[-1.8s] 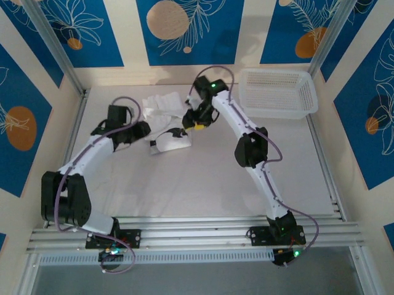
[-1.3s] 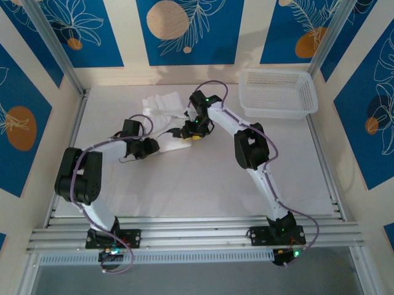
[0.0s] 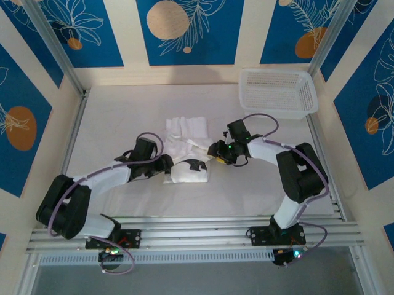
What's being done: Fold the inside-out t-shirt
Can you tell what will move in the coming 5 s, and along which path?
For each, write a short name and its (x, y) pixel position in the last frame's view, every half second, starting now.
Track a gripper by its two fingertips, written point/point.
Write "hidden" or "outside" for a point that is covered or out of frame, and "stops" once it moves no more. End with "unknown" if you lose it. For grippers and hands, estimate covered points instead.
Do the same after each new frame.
white t-shirt with black print: (187, 151) (186, 150) (185, 149) (185, 149) (185, 149) (185, 149) (185, 150) (185, 147) (185, 135) (182, 138) (181, 157)
robot's left gripper: (160, 168)/(170, 163) (165, 159)/(165, 158) (160, 120)/(161, 119) (152, 113)/(162, 106) (154, 131)/(164, 125) (161, 136)/(170, 129) (175, 129)/(181, 124) (178, 126)/(182, 123) (172, 99)/(173, 99) (164, 150)/(164, 150) (161, 153)/(162, 153)
robot's right gripper: (209, 154)/(217, 158) (210, 155)/(211, 155) (205, 122)/(206, 122) (208, 107)/(215, 112) (202, 121)/(212, 125) (195, 126)/(201, 128) (194, 127)/(197, 128) (194, 128)/(198, 130) (192, 101)/(193, 102) (195, 145)/(196, 144) (197, 153)/(198, 153)

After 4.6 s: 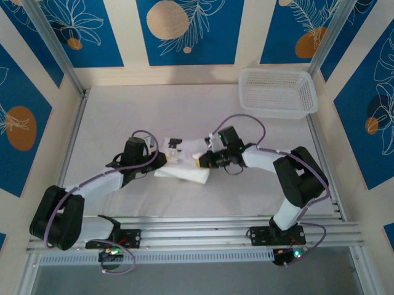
white t-shirt with black print: (183, 160) (180, 157) (181, 158) (181, 158) (181, 159) (156, 150) (140, 145) (138, 136) (136, 118) (133, 101) (137, 97)
robot's left gripper: (164, 158)/(165, 158) (160, 151)/(161, 151) (159, 150)/(166, 148) (156, 140)/(167, 139) (155, 157)/(169, 155) (131, 144)/(152, 143) (122, 163)/(143, 155) (132, 156)/(144, 149) (137, 128)/(145, 121) (128, 107)/(135, 99) (136, 101)/(145, 91)
robot's right gripper: (199, 162)/(200, 163) (196, 150)/(196, 150) (200, 147)/(207, 149) (195, 149)/(203, 148) (198, 155)/(206, 156) (186, 159)/(192, 162) (158, 139)/(166, 141) (211, 146)/(219, 148) (213, 149)/(221, 151) (218, 147)/(226, 149) (226, 143)/(234, 146)

